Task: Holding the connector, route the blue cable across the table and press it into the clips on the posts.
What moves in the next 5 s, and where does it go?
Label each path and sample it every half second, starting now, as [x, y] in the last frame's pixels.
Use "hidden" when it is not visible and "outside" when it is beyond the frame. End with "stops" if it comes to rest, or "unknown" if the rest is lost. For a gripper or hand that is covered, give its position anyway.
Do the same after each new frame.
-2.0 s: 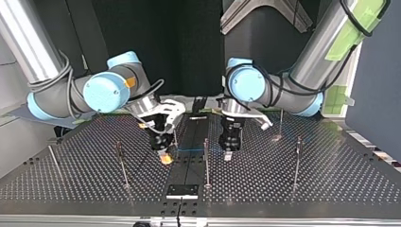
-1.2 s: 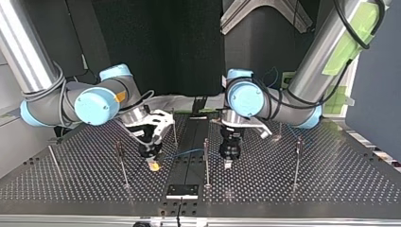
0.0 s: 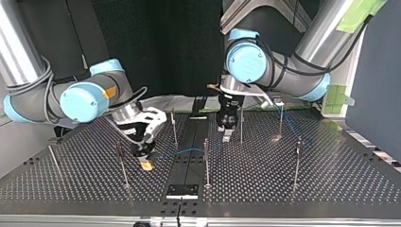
blue cable with connector: [236, 125] [233, 124] [231, 124] [231, 124] [231, 124] [231, 125] [231, 125] [231, 125] [230, 123] stops
robot's left gripper: [224, 137] [219, 124] [198, 124] [184, 130] [183, 146] [181, 158] [183, 163] [182, 159] [183, 141] [187, 132] [189, 124]
robot's right gripper: [152, 160] [146, 155] [142, 155] [142, 155] [141, 155] [141, 155] [141, 155] [141, 155] [146, 146] [148, 130] [150, 115]

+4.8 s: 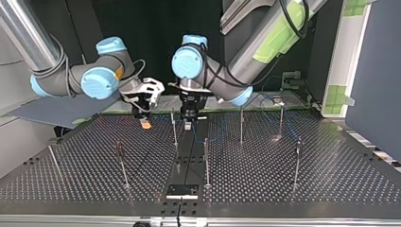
blue cable with connector: [228, 121] [228, 120] [228, 119] [229, 120] [229, 121] [227, 122] [225, 123] [222, 124] stops
robot's left gripper: [188, 128] [191, 115] [194, 102] [187, 110] [188, 114] [188, 123] [186, 127] [190, 130] [189, 130] [191, 121] [185, 122]
robot's right gripper: [149, 120] [151, 109] [151, 107] [151, 109] [147, 113] [140, 117] [132, 120] [131, 122] [123, 126] stops

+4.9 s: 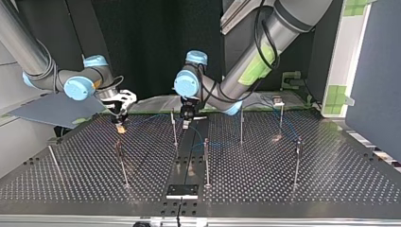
blue cable with connector: [221, 124] [221, 124] [220, 124] [219, 124] [219, 124] [219, 124] [219, 124] [219, 124] [218, 124] [214, 124] [210, 125]
robot's left gripper: [186, 124] [185, 113] [172, 105] [154, 92] [151, 102] [157, 110] [151, 120] [152, 121] [154, 120] [151, 122] [142, 125]
robot's right gripper: [125, 126] [126, 125] [126, 121] [124, 122] [123, 121] [123, 120] [123, 120] [123, 121] [122, 121] [114, 128] [103, 136]

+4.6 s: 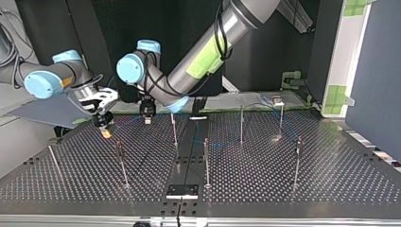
blue cable with connector: [214, 124] [209, 125] [205, 127] [201, 128] stops
robot's left gripper: [148, 123] [140, 126] [136, 135] [135, 147] [142, 158] [143, 158] [141, 150] [142, 139] [133, 132] [134, 131] [137, 129]
robot's right gripper: [112, 130] [101, 138] [92, 144] [86, 151] [84, 153] [82, 154] [83, 154] stops

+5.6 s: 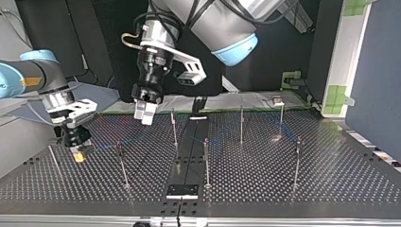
robot's left gripper: [143, 120] [156, 103] [164, 89] [171, 81] [180, 73] [188, 65] [199, 54] [204, 48] stops

